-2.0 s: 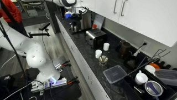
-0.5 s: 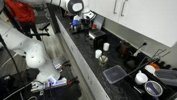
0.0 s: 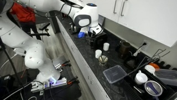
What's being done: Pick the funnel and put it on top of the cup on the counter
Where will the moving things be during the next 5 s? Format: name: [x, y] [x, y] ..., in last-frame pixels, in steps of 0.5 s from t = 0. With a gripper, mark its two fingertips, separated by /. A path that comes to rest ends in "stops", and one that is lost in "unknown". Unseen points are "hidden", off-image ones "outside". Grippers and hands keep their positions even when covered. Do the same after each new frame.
gripper: [93, 48]/[94, 42] [94, 52]/[95, 46] [94, 52]/[95, 46] [94, 55]/[95, 48] [95, 60]/[97, 54] [97, 63]/[99, 56] [99, 64]/[101, 57] [100, 64]/[103, 57] [100, 66]/[102, 59] stops

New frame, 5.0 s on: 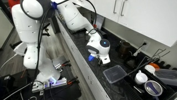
gripper: [100, 66]/[102, 59] [99, 65]/[102, 58] [100, 66]/[102, 59] [100, 66]/[103, 59] [101, 66]/[103, 59] [101, 65]/[103, 60] [102, 63]/[102, 62] [102, 62]/[103, 62] [102, 62]/[103, 62] [102, 62]/[102, 62] [100, 61]/[100, 61]

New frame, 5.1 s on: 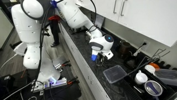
metal funnel: [100, 61] [99, 59] [99, 55] [98, 52] [97, 49] [96, 45] [94, 43] [95, 44] [97, 46] [100, 44] [100, 43]
gripper: [100, 61]/[100, 60] [99, 59]/[99, 58] [99, 55]/[98, 55] [99, 52]/[99, 52] [98, 48]/[98, 47] [96, 44]/[96, 44] [95, 42]/[94, 42] [95, 44]/[95, 44] [98, 45]/[97, 45] [101, 43]/[101, 43] [101, 42]/[101, 41]

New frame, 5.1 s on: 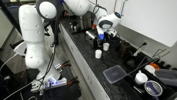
metal funnel: [100, 43] [100, 44] [99, 45] [98, 46] [98, 47] [99, 47] [99, 48] stops
gripper: [101, 41]/[101, 41] [100, 42]/[100, 42] [98, 43]/[98, 43] [97, 45]/[97, 44] [98, 46]/[98, 46] [100, 47]/[100, 47] [99, 48]/[99, 48] [98, 49]/[98, 49] [99, 49]/[99, 49] [100, 50]/[100, 50] [100, 50]/[100, 50]

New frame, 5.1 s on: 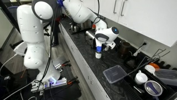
gripper: [100, 50]/[100, 50] [100, 50]/[100, 50] [99, 50]/[99, 50] [100, 51]/[100, 51] [100, 54]/[99, 50] [100, 54]/[99, 47] [100, 52]/[99, 44] [101, 50]/[100, 42] [101, 48]/[100, 41] [95, 46]/[93, 39] [92, 48]/[88, 41]

